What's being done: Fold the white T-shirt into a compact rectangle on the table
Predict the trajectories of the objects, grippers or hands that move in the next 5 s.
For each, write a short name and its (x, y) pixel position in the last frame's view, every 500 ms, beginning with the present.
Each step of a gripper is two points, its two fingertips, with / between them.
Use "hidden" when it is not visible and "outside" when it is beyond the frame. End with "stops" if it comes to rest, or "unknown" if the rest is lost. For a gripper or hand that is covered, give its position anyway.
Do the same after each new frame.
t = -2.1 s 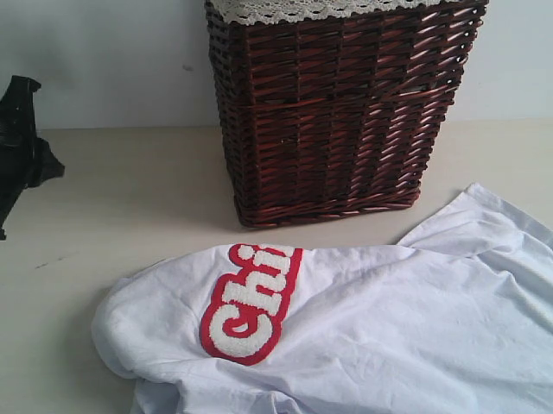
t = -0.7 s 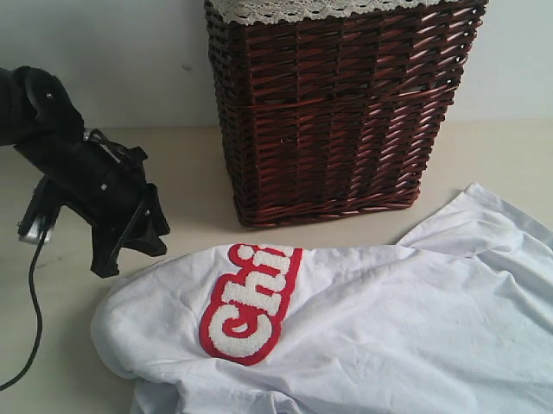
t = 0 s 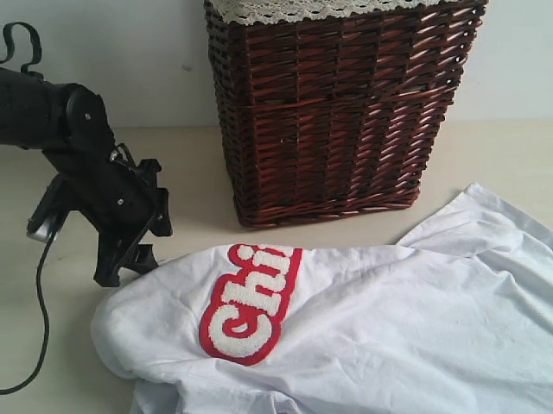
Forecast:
white T-shirt with red lettering: (356, 326) (355, 326) (351, 325) (344, 324) (343, 324) (343, 324) (344, 325) (348, 328) (355, 334) (361, 341) (362, 343)
robot's left gripper: (155, 275)/(167, 236) (156, 301)/(160, 291) (159, 221)/(159, 220) (86, 273)/(86, 272) (105, 340)/(124, 290) (38, 410)/(61, 374) (117, 385)/(135, 346) (171, 330)/(172, 328) (167, 390)/(168, 388) outside outside

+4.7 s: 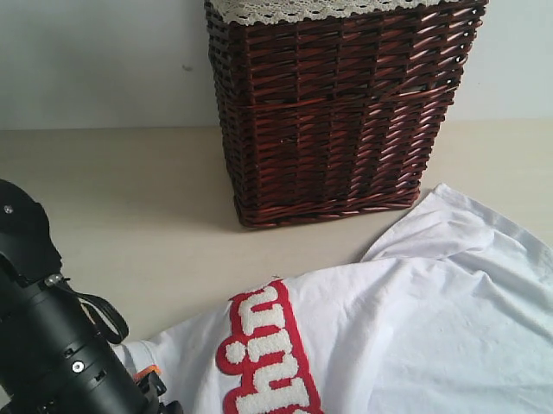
white T-shirt with red lettering: (362, 343) (362, 343) (362, 343) (362, 343) (362, 343) (341, 337) (331, 331) (353, 339) (344, 336) stops
robot's left gripper: outside outside/(209, 353) (4, 410)/(24, 338) (47, 387)/(60, 322) (77, 387)/(84, 330) (96, 335)/(96, 332) (84, 244)/(85, 242) outside/(19, 411) outside (22, 398)/(40, 330) (41, 353)/(56, 323)

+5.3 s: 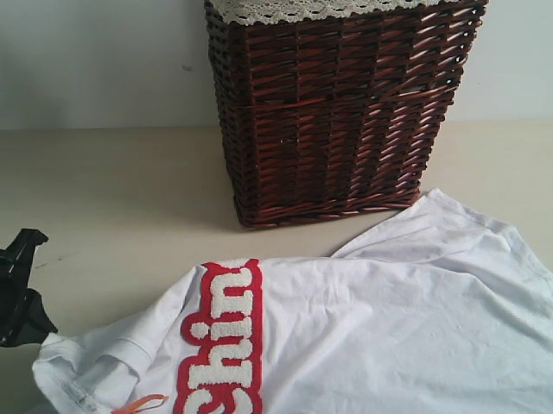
white T-shirt with red lettering: (342, 336) (334, 334) (325, 332) (318, 330) (312, 329) (307, 328) (308, 328) (279, 323) (249, 318) stops
robot's left gripper: (51, 337)/(53, 332) (47, 189)/(49, 185) (33, 358)/(36, 353) (21, 373)/(49, 297) (15, 300)/(35, 233) (38, 275)/(52, 246) (89, 318)/(100, 287) (66, 211)/(69, 206) (27, 204)/(66, 172) (61, 172)/(65, 166) (86, 394)/(86, 393)

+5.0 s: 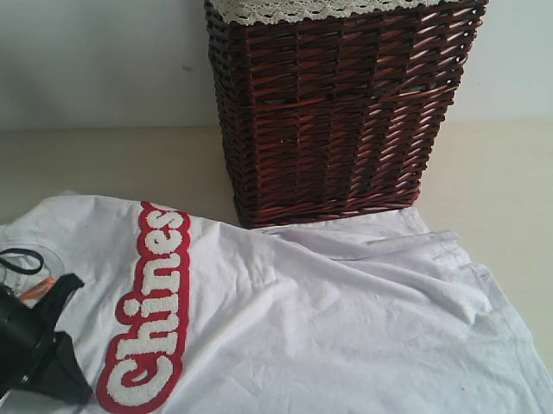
white T-shirt with red lettering: (251, 318) (255, 321) (255, 321) (257, 322) (257, 322) (259, 323) (262, 326) (265, 328) (274, 334) stops
robot's left gripper: (86, 394)/(86, 393) outside (46, 375)/(47, 374) outside (41, 315)/(42, 314) (94, 352)/(94, 351) (65, 401)/(66, 400) (43, 298)/(44, 297) (33, 353)/(33, 352) (31, 282)/(33, 277) (3, 305)/(23, 277)

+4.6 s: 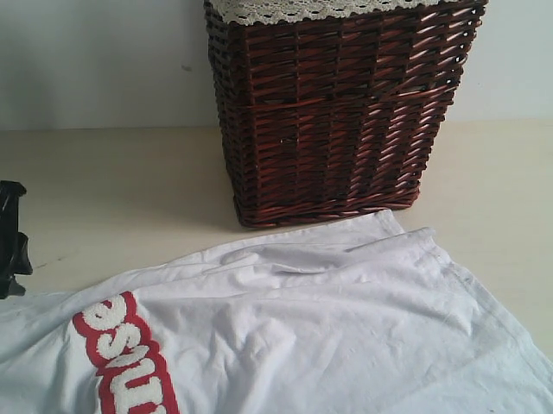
white T-shirt with red lettering: (276, 336) (274, 335) (268, 330) (266, 329) (275, 337) (275, 337) (275, 337) (275, 337) (275, 337) (271, 335) (261, 330)
robot's left gripper: (19, 292)/(27, 271) (11, 299)/(27, 275) (28, 266)/(29, 264) outside outside outside outside outside outside outside outside

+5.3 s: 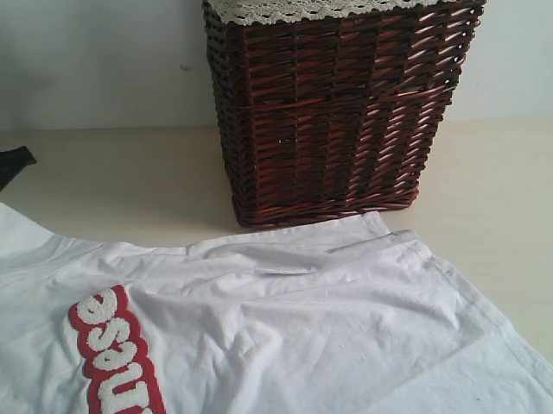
white T-shirt with red lettering: (255, 327) (252, 325) (253, 325) (254, 326) (255, 327) (256, 328) (257, 330) (258, 331) (259, 331) (259, 331) (268, 338)
robot's left gripper: outside (2, 184)/(26, 173) outside/(4, 122) (1, 307)/(2, 307) outside outside (44, 242)/(76, 203) outside/(29, 226) outside/(28, 234) (28, 278)/(40, 265) outside

